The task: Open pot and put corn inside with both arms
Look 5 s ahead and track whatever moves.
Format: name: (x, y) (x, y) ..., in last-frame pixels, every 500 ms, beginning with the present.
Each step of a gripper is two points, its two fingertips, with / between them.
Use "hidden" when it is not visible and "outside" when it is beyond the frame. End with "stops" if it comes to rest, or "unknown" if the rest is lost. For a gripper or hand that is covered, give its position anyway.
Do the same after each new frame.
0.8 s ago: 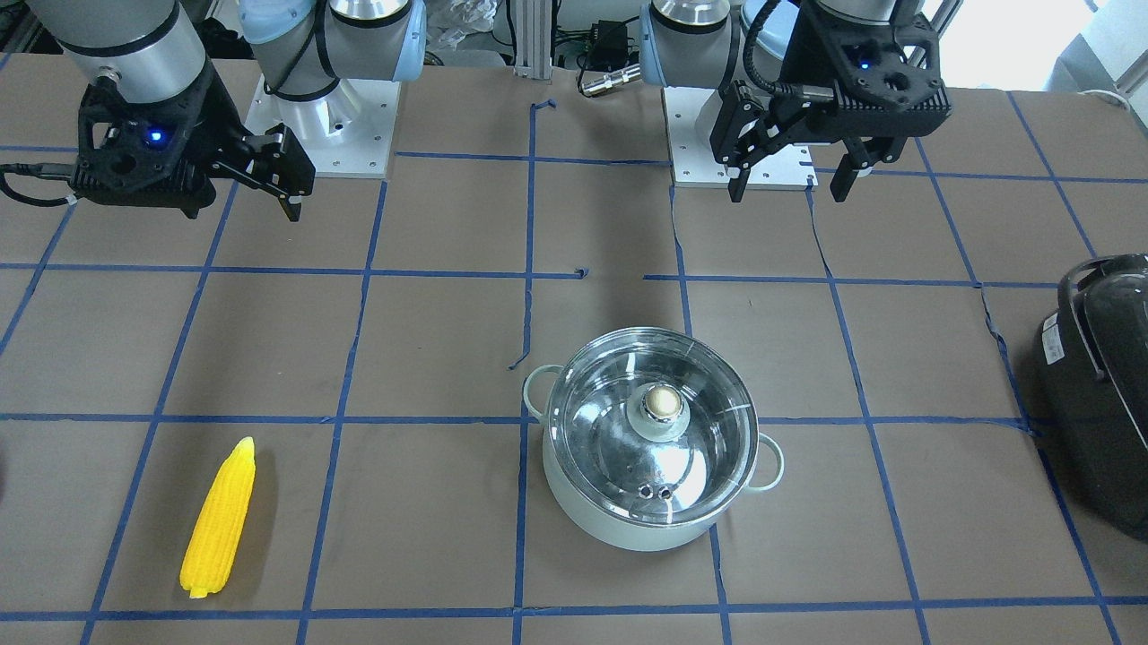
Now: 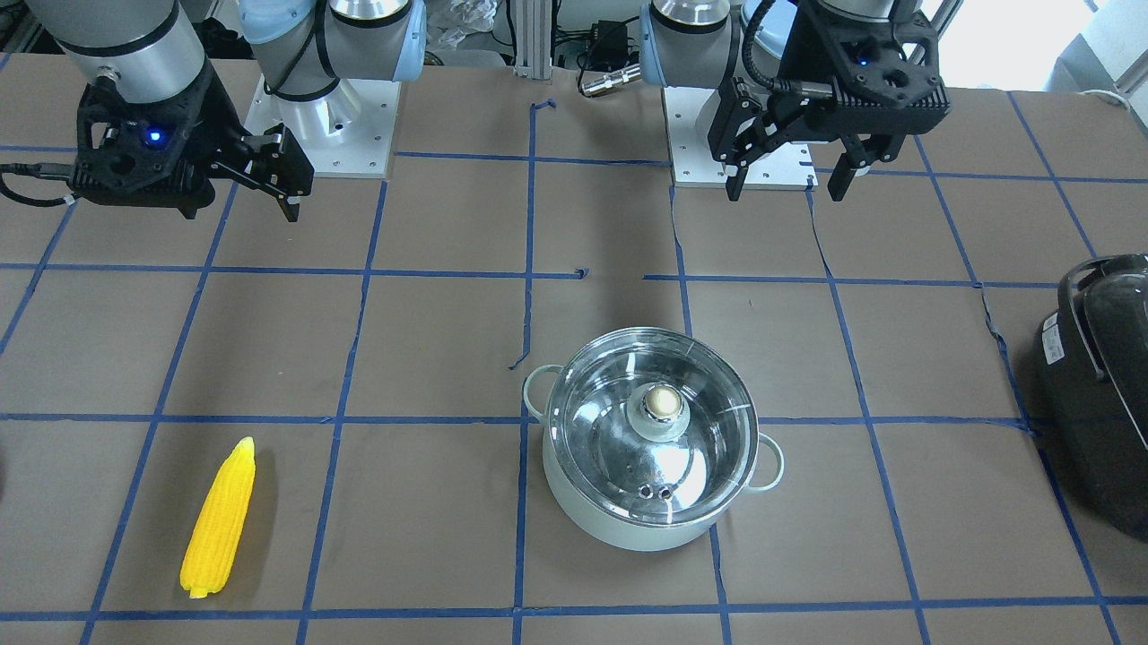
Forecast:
glass pot lid with knob: (653, 423) (653, 423) (653, 423) (653, 423) (653, 423) (653, 423) (653, 423) (653, 423) (653, 423) (660, 423) (741, 418)
robot's left gripper: (827, 197)/(734, 198) (826, 198)/(733, 198) (825, 200)/(732, 200) (810, 235)/(717, 235) (750, 312)/(661, 311) (714, 386)/(631, 387) (702, 412)/(622, 414) (697, 414)/(620, 417) (691, 412)/(624, 417) (678, 414)/(635, 417) (694, 394)/(651, 397)
robot's right gripper: (292, 215)/(198, 212) (292, 216)/(199, 212) (292, 216)/(199, 213) (292, 215)/(199, 212) (290, 216)/(196, 212) (290, 216)/(196, 212) (288, 214)/(193, 210) (271, 236)/(178, 230) (214, 343)/(128, 331) (222, 470)/(143, 459) (250, 529)/(177, 522)

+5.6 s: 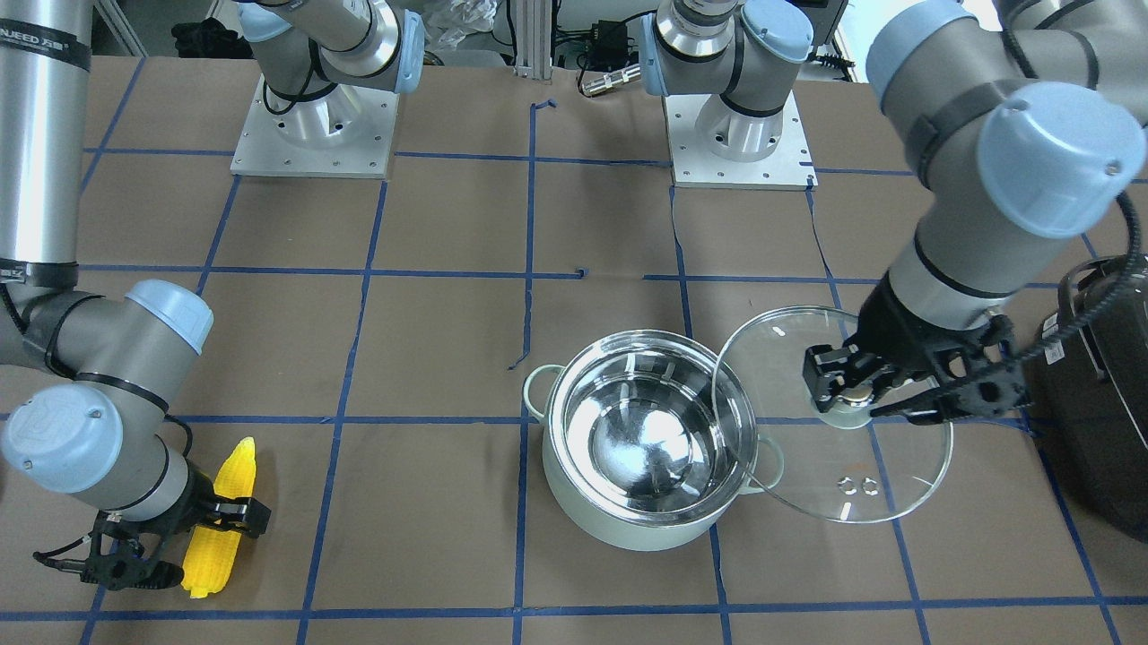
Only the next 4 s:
yellow corn cob: (219, 518) (219, 524) (354, 497) (576, 447) (644, 440) stops
glass pot lid with knob: (834, 414) (901, 425) (917, 437) (900, 449) (894, 450) stops
robot's left gripper: (857, 396)/(815, 404) (953, 416)/(915, 421) (947, 440)/(912, 442) (927, 443)/(894, 444) (920, 443)/(888, 444) (931, 440)/(878, 442) (943, 429)/(877, 432) (910, 362)/(824, 363) (861, 252)/(764, 248)
robot's right gripper: (254, 529)/(189, 523) (235, 537)/(200, 534) (397, 525)/(358, 522) (589, 453)/(556, 451) (662, 445)/(633, 444) (690, 434)/(619, 436) (663, 404)/(581, 410) (482, 368)/(391, 363) (308, 283)/(210, 278)

